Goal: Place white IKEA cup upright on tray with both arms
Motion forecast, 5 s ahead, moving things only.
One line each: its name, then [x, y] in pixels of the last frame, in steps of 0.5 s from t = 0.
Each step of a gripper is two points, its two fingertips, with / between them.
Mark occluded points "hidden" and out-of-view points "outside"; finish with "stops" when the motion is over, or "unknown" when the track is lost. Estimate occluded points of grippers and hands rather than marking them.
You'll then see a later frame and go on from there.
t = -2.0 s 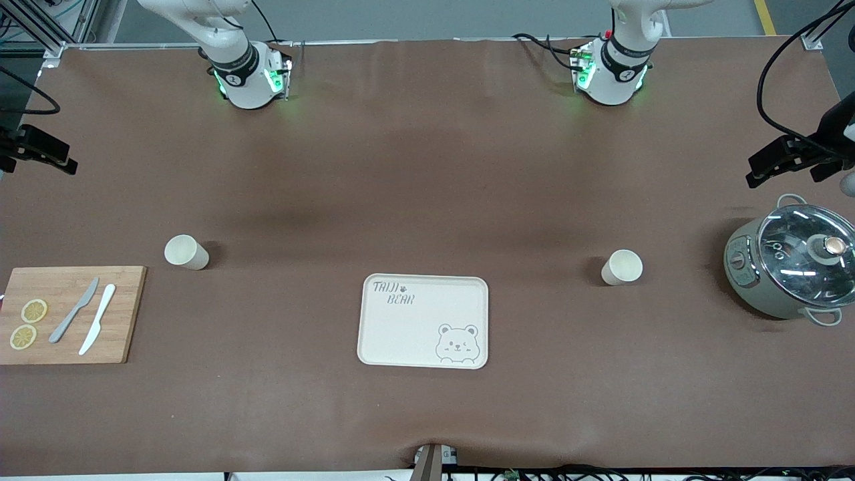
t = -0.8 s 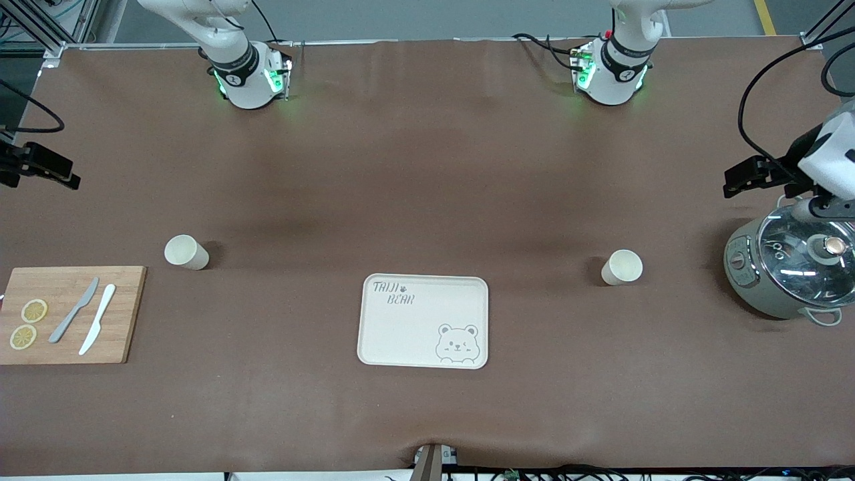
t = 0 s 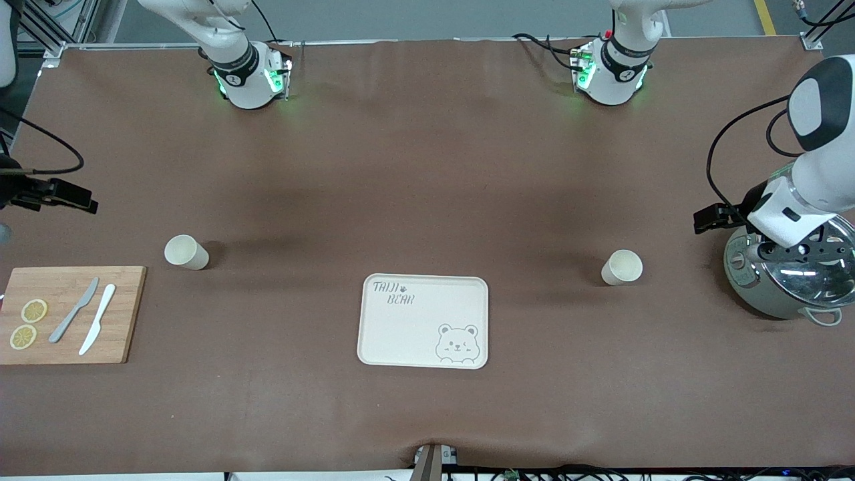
white cup: [187, 253] [187, 253] [187, 253] [187, 253] [187, 253] [187, 253] [211, 258] [242, 265] [284, 273] [336, 292] [367, 298]
white cup: [621, 267] [621, 267] [621, 267] [621, 267] [621, 267] [621, 267] [611, 268] [599, 269] [575, 275] [528, 295] [491, 304]
robot's left gripper: [699, 228]/[747, 227] [686, 233]/[732, 233] [664, 241]/[707, 242] [648, 251]/[689, 252] [629, 261]/[663, 261] [627, 266]/[651, 267] [627, 267]/[633, 268] [622, 266]/[624, 266] [585, 269]/[587, 269] [540, 294]/[541, 294] [506, 306]/[507, 305]
robot's right gripper: [42, 206]/[94, 208] [70, 223]/[115, 228] [102, 238]/[142, 242] [134, 249]/[170, 253] [154, 246]/[181, 248] [172, 248]/[175, 248] [163, 251]/[164, 251] [203, 260]/[204, 260] [275, 263]/[276, 264] [334, 288]/[335, 288] [362, 287]/[363, 287]

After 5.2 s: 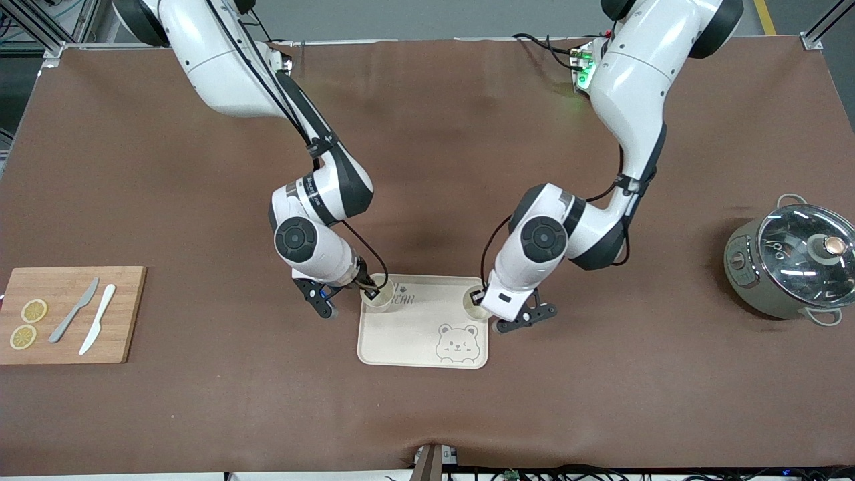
robot's left gripper: [491, 300]/[493, 300] [482, 300]/[484, 299] [480, 319]/[503, 310] [547, 328]/[586, 310] [673, 288]/[717, 264] [775, 230]/[825, 204] [818, 207]/outside [793, 180]/[852, 167] [789, 167]/[849, 154] [785, 170]/[844, 160] [781, 172]/[842, 163]
robot's right gripper: [370, 283]/[371, 283] [363, 279]/[375, 294] [347, 281]/[371, 309] [266, 272]/[291, 305] [170, 260]/[203, 286] [94, 253]/[135, 267] [57, 204]/[108, 206] [62, 184]/[113, 181] [28, 169]/[85, 167] [13, 164]/[70, 164] [6, 165]/[64, 165]

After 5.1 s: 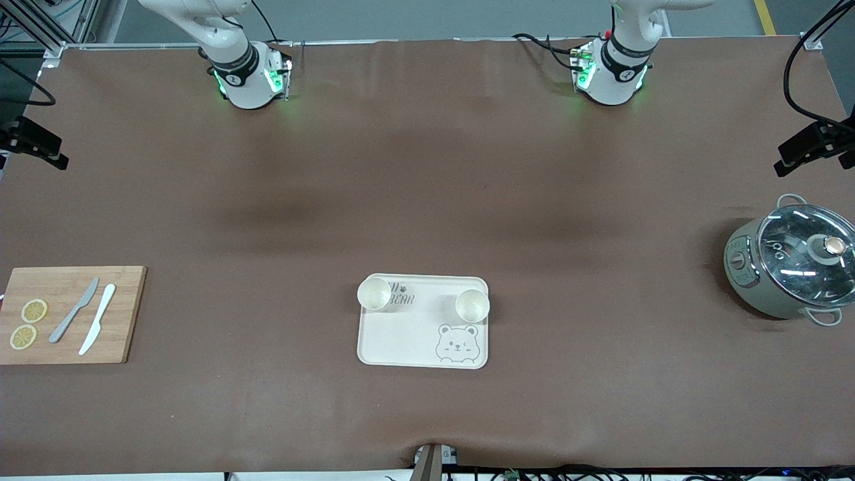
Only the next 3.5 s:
robot's left gripper: [780, 172]/[841, 164] [780, 173]/[840, 165] [772, 171]/[834, 167] [759, 171]/[822, 168] [755, 170]/[818, 168] [752, 167]/[815, 165] stops
robot's right gripper: [6, 165]/[64, 165] [2, 164]/[62, 164] [7, 162]/[67, 162] [22, 158]/[81, 155] [22, 157]/[81, 154] [27, 150]/[84, 147] stops

